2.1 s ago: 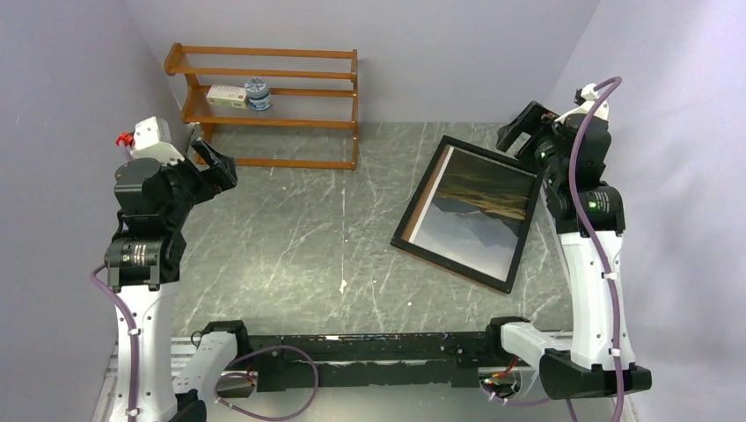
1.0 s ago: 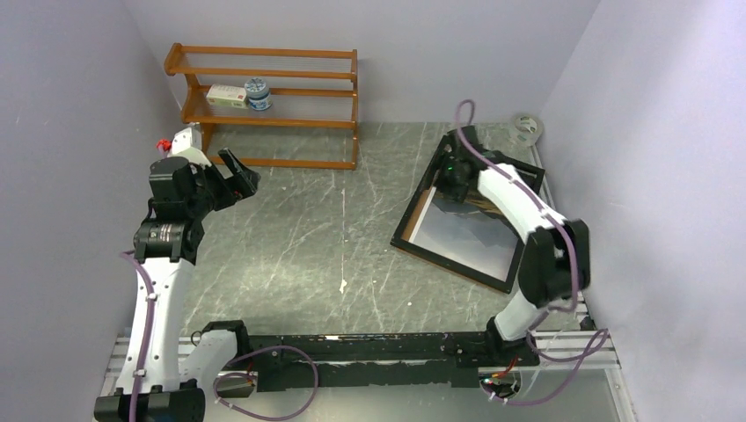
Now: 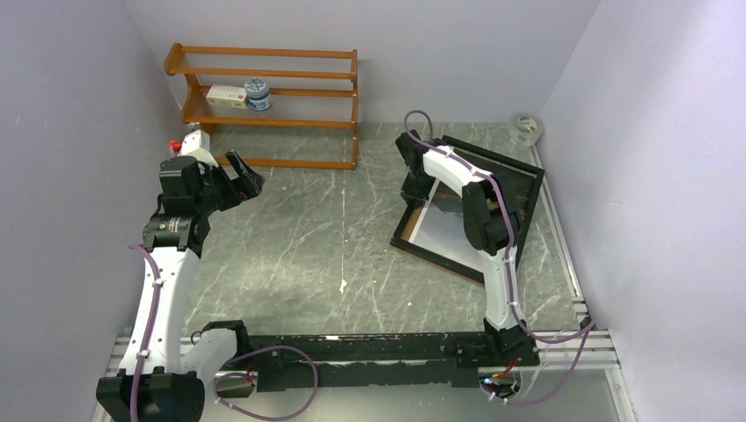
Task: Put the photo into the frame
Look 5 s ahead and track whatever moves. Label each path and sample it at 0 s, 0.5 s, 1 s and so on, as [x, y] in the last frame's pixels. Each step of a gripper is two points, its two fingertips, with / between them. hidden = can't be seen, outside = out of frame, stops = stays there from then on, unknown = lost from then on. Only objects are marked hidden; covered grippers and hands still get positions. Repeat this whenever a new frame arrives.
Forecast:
wooden picture frame: [471, 211] [469, 206] [463, 207] [458, 210] [457, 212] [460, 211] [459, 214] [469, 204] [442, 173] [383, 169] [363, 166]
robot's left gripper: [233, 189]/[262, 178] [238, 189]/[266, 178] [284, 196]/[303, 189] [359, 229]/[375, 229] [393, 236]/[399, 236] [396, 235]/[399, 235] [393, 237]/[396, 237] [379, 208]/[395, 219] [336, 175]/[362, 178] [333, 201]/[359, 194] [351, 197]/[364, 192]
robot's right gripper: [410, 204]/[417, 207] [410, 195]/[415, 197] [408, 192]/[413, 195] [403, 201]/[408, 204] [399, 199]/[404, 202] [412, 179]/[426, 190] [416, 164]/[421, 168] [432, 143]/[438, 148] [400, 129]/[404, 131] [349, 119]/[349, 122] [338, 111]/[336, 115]

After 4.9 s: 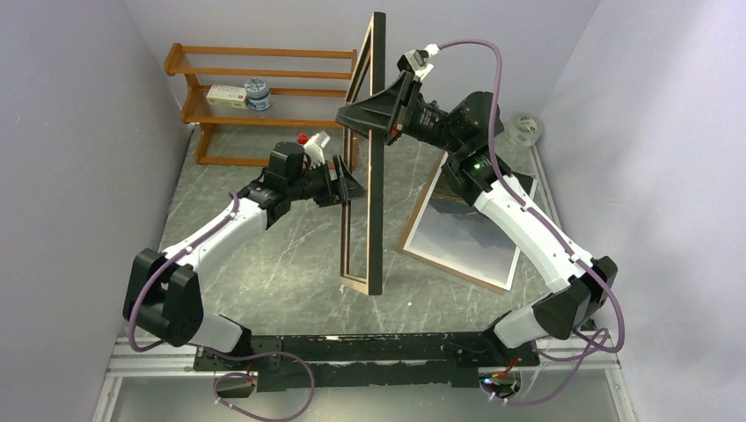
wooden picture frame: [362, 166] [366, 172] [362, 188] [349, 213] [341, 233] [336, 232] [330, 232] [326, 230] [324, 237] stops
robot's left gripper: [350, 197]/[367, 192] [334, 200]/[339, 198] [312, 211]/[317, 209] [285, 233]/[291, 232] [277, 252]/[283, 250] [275, 256]/[281, 255] [271, 244]/[277, 242] [267, 242]/[274, 240] [260, 242]/[275, 238] [261, 223]/[289, 214] [357, 227]/[381, 225]
robot's right gripper: [338, 110]/[336, 114] [353, 120]/[352, 134] [390, 142]/[401, 154] [386, 196]/[395, 203] [387, 231]/[395, 238] [384, 241]/[391, 246] [379, 229]/[385, 233] [372, 226]/[383, 232] [380, 232]/[396, 239] [436, 231]/[454, 239] [473, 260]/[490, 274]

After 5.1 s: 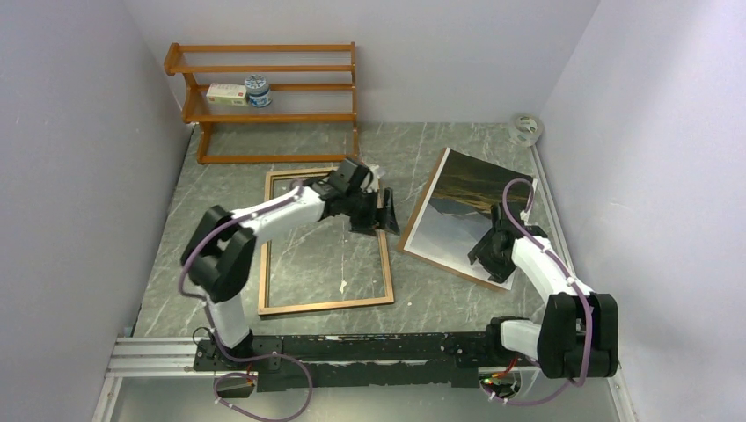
clear plastic sheet: hidden hidden hidden hidden hidden [469, 215] [464, 208] [448, 194] [423, 185] [390, 175] [374, 170]
robot's left gripper: [376, 234]/[399, 232] [396, 247]/[417, 245] [396, 250]/[416, 246] [394, 259]/[415, 254] [408, 260]/[420, 255] [415, 261]/[416, 260] [414, 242]/[414, 242] [394, 226]/[394, 226] [364, 201]/[364, 201] [339, 172]/[339, 172] [328, 138]/[328, 138]
robot's right gripper: [474, 263]/[490, 277] [473, 267]/[488, 281] [473, 268]/[487, 282] [473, 270]/[487, 283] [471, 270]/[485, 283] [471, 267]/[485, 280] [469, 245]/[491, 264] [471, 240]/[494, 258] [466, 254]/[486, 270] [460, 233]/[479, 251] [436, 182]/[449, 205]

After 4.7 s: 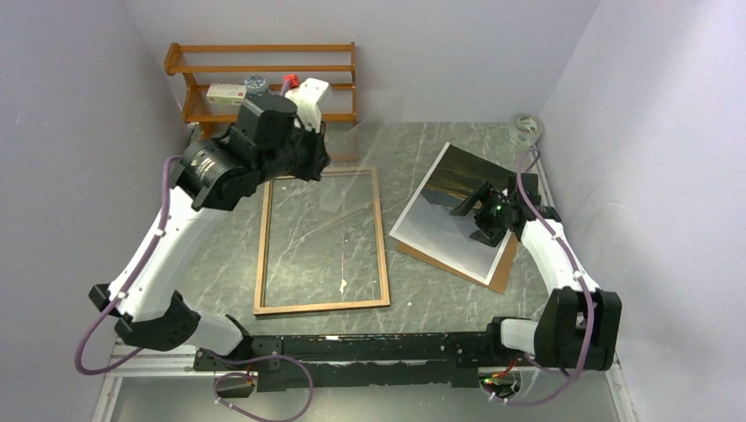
clear plastic sheet: [377, 170] [372, 169] [367, 177] [366, 186] [368, 196] [366, 203] [366, 203] [356, 193] [336, 156] [337, 157] [323, 181]
robot's left gripper: [330, 159]/[330, 159] [333, 123]/[333, 123] [349, 121]/[349, 121] [341, 137]/[341, 137] [351, 154]/[351, 154] [344, 160]/[344, 160] [343, 158]/[343, 158] [286, 113]/[327, 134] [192, 121]/[243, 115] [243, 170]/[280, 163] [234, 227]/[250, 209]
robot's right gripper: [452, 212]/[471, 234] [416, 178]/[427, 201] [413, 154]/[434, 152] [410, 155]/[425, 121] [394, 182]/[401, 152] [397, 196]/[398, 185] [403, 203]/[403, 203] [401, 203]/[401, 203] [392, 164]/[392, 163] [398, 148]/[398, 148] [372, 174]/[372, 174]

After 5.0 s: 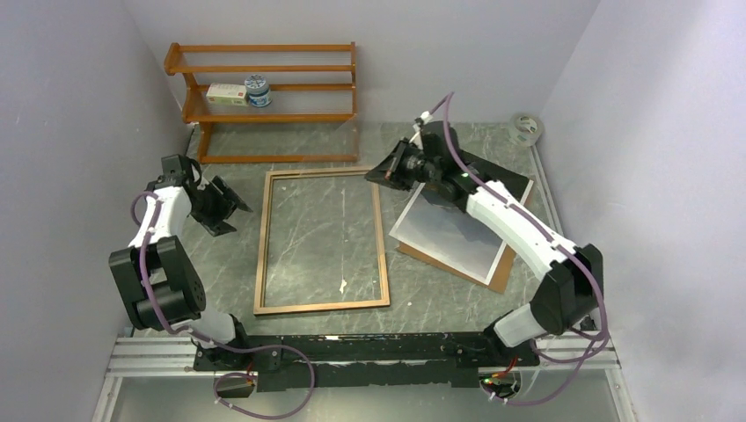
clear plastic sheet: [321, 184] [310, 195] [307, 199] [309, 197] [306, 198] [301, 198] [304, 208] [316, 227] [322, 227] stops
robot's left gripper: [236, 228]/[251, 210] [243, 241]/[257, 222] [259, 236]/[263, 230] [262, 236]/[266, 229] [246, 237]/[250, 232] [243, 240]/[247, 234] [238, 247]/[255, 226] [251, 244]/[266, 223] [260, 241]/[272, 222] stops
robot's right gripper: [367, 176]/[367, 176] [329, 195]/[330, 195] [331, 184]/[331, 184] [334, 187]/[335, 187] [330, 189]/[330, 189] [326, 186]/[326, 186] [332, 201]/[332, 201] [349, 218]/[349, 218] [354, 213]/[354, 214] [355, 217]/[355, 217] [356, 219]/[356, 220]

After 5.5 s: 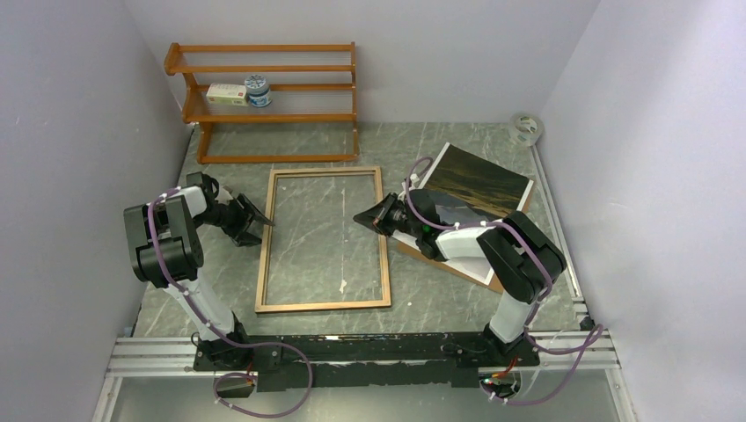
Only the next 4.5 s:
robot's right gripper: [354, 218]/[355, 218] [350, 212]/[350, 212] [348, 210]/[348, 210] [347, 208]/[347, 208] [350, 213]/[352, 216] [348, 217]/[356, 226] [345, 218]/[365, 233] [347, 220]/[371, 234] [355, 225]/[380, 240] [372, 226]/[399, 237]

